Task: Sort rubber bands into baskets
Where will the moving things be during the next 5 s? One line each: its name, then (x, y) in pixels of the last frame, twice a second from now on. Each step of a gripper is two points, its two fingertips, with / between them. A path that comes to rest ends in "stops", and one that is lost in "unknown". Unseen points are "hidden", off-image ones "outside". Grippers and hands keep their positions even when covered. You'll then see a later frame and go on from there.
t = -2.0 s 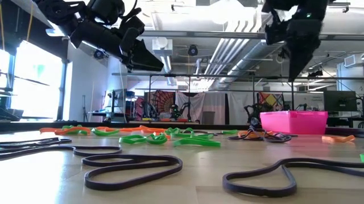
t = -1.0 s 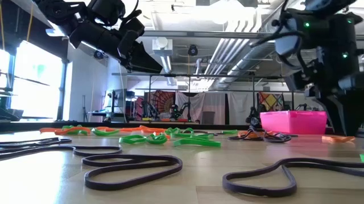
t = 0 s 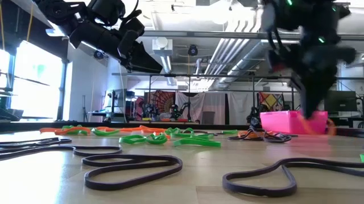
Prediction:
orange rubber band: (316, 125) (285, 107) hidden hidden hidden hidden hidden hidden hidden hidden hidden
orange rubber band: (262, 134) (262, 134) (262, 134) (262, 134) (262, 134) (262, 134) (261, 131) (260, 127) (270, 120) (287, 110) hidden
robot's left gripper: (161, 71)/(163, 69) (162, 69)/(164, 67) (161, 72)/(162, 69) (161, 73)/(162, 70) (161, 73)/(161, 71) (160, 73)/(161, 71) (159, 75)/(160, 73) (159, 76)/(160, 73) (156, 80)/(156, 78) (153, 84)/(154, 82) (153, 84)/(154, 82)
robot's right gripper: (304, 117)/(304, 117) (267, 87)/(267, 87) (279, 98)/(279, 98) (290, 116)/(291, 116) (280, 103)/(288, 102) (255, 103)/(259, 105) (259, 134)/(262, 133) (259, 134)/(259, 134) (276, 98)/(276, 98) (289, 102)/(289, 102) (286, 95)/(290, 94)

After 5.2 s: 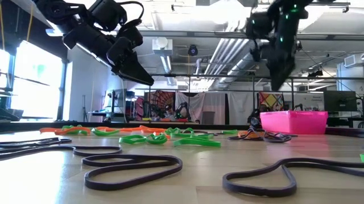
orange rubber band: (250, 135) (250, 135) (250, 135) (250, 135) (250, 135) (239, 131) (225, 126) (209, 125) (206, 129) (208, 132) (207, 132)
black rubber band: (262, 136) (262, 136) (262, 136) (262, 136) (262, 136) (253, 133) (242, 131) (235, 132) (232, 134) stops
robot's left gripper: (153, 84)/(154, 82) (153, 84)/(154, 82) (153, 84)/(154, 82) (153, 84)/(154, 82) (153, 84)/(154, 82) (153, 84)/(154, 82) (157, 80)/(157, 78) stops
robot's right gripper: (272, 90)/(274, 91) (252, 108)/(249, 110) (244, 130)/(241, 130) (247, 131)/(244, 130) (247, 137)/(244, 137) (239, 112)/(239, 112) (223, 118)/(223, 118) (203, 109)/(204, 110) (214, 107)/(219, 110) (204, 121)/(210, 123) (206, 132)/(208, 132)

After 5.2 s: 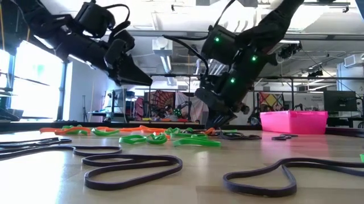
orange rubber band: (207, 132) (205, 133) (205, 133) (205, 133) (205, 133) (205, 133) (211, 130) (244, 113) (276, 96) (286, 103) hidden
robot's left gripper: (152, 84)/(152, 82) (150, 84)/(150, 82) (150, 83)/(150, 81) (151, 83)/(150, 81) (151, 83)/(150, 81) (151, 83)/(150, 81) (150, 84)/(150, 82) (150, 84)/(150, 81) (151, 82)/(151, 80) (151, 82)/(151, 80) (148, 92)/(148, 90)
robot's right gripper: (206, 132)/(207, 132) (201, 82)/(201, 82) (201, 124)/(206, 124) (199, 130)/(200, 130) (196, 109)/(197, 109) (200, 130)/(204, 130) (198, 126)/(199, 126) (215, 88)/(215, 88) (283, 80)/(283, 80) (284, 103)/(284, 103) (284, 113)/(286, 112)

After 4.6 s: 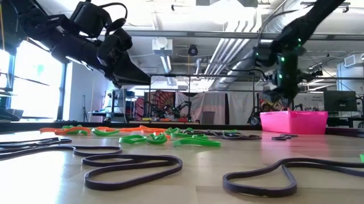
orange rubber band: (119, 130) (119, 130) (119, 130) (119, 130) (119, 130) (121, 128) (131, 118) (144, 105) (153, 87) (157, 77) (158, 72)
robot's left gripper: (151, 83)/(151, 81) (146, 94)/(147, 93) (130, 103)/(130, 103) (126, 123)/(127, 126) (126, 130)/(127, 133) (128, 127)/(128, 127) (143, 108)/(143, 108) (151, 98)/(151, 98) (159, 76)/(159, 76) (162, 65)/(162, 65) (163, 61)/(163, 61)
robot's right gripper: (286, 107)/(286, 107) (284, 113)/(287, 111) (270, 87)/(279, 86) (249, 68)/(255, 70) (248, 66)/(255, 68) (247, 76)/(252, 77) (248, 92)/(249, 92) (241, 92)/(242, 92) (204, 94)/(206, 97) (155, 72)/(161, 80) (152, 74)/(154, 76)

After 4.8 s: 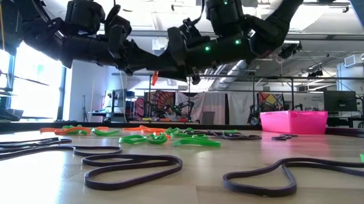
orange rubber band: (158, 71) (160, 72) (198, 83) (271, 92) hidden hidden hidden hidden hidden hidden hidden
robot's left gripper: (163, 61)/(163, 61) (163, 59)/(163, 58) (161, 72)/(162, 68) (159, 79)/(160, 76) (159, 80)/(160, 77) (159, 80)/(160, 77) (159, 80)/(160, 77) (152, 98)/(154, 97) (139, 107)/(143, 108) (150, 112)/(152, 113) (147, 125)/(148, 127)
robot's right gripper: (148, 67)/(155, 73) (156, 79)/(156, 79) (201, 93)/(201, 93) (275, 96)/(275, 96) (291, 115)/(291, 115) (292, 123)/(292, 123) (288, 122)/(293, 121) (280, 95)/(287, 93) (251, 82)/(257, 83) (238, 79)/(243, 82) (237, 77)/(243, 80)

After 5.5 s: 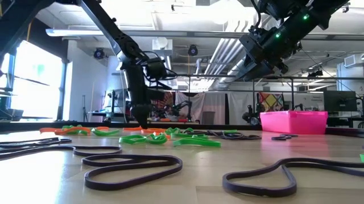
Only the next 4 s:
orange rubber band: (147, 129) (154, 123) (169, 111) (185, 106) (186, 104) (194, 104) (253, 102) hidden hidden
robot's left gripper: (145, 127)/(145, 129) (152, 120)/(152, 120) (169, 108)/(169, 108) (181, 105)/(181, 105) (183, 104)/(183, 104) (180, 108)/(180, 105) (189, 102)/(188, 99) (190, 102)/(188, 98) (199, 92)/(199, 89)
robot's right gripper: (238, 77)/(244, 80) (238, 79)/(244, 81) (214, 103)/(220, 105) (187, 103)/(195, 108) (192, 112)/(193, 112) (203, 104)/(203, 104) (263, 94)/(263, 94) (293, 111)/(293, 111) (299, 121)/(304, 120)

